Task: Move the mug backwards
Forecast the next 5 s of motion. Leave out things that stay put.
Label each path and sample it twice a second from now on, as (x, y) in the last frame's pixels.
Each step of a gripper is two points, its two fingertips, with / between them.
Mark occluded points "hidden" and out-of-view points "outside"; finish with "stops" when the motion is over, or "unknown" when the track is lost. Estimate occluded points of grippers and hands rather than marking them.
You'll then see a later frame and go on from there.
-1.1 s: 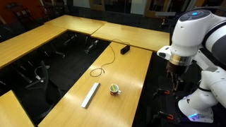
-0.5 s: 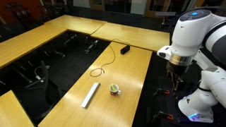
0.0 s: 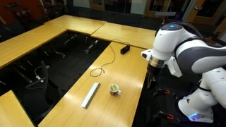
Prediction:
red and white mug: (114, 90) (114, 90) (114, 90) (114, 90) (114, 90) (114, 90) hidden hidden hidden hidden (115, 103)
gripper: (147, 78)/(148, 89) (129, 83)/(131, 94) (126, 83)/(127, 93) (126, 84)/(127, 94) (123, 86)/(123, 96) (117, 88)/(116, 96) (115, 88)/(113, 96) (114, 91)/(113, 96) (112, 94)/(112, 95) (113, 94)/(112, 95) (115, 103)/(115, 104)

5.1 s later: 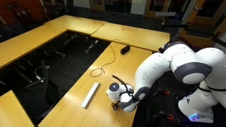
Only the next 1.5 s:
red and white mug: (115, 103) (118, 108) stops
gripper: (116, 105)/(116, 106) (119, 111)/(119, 112) (119, 108)/(119, 113) (119, 100)/(120, 110)

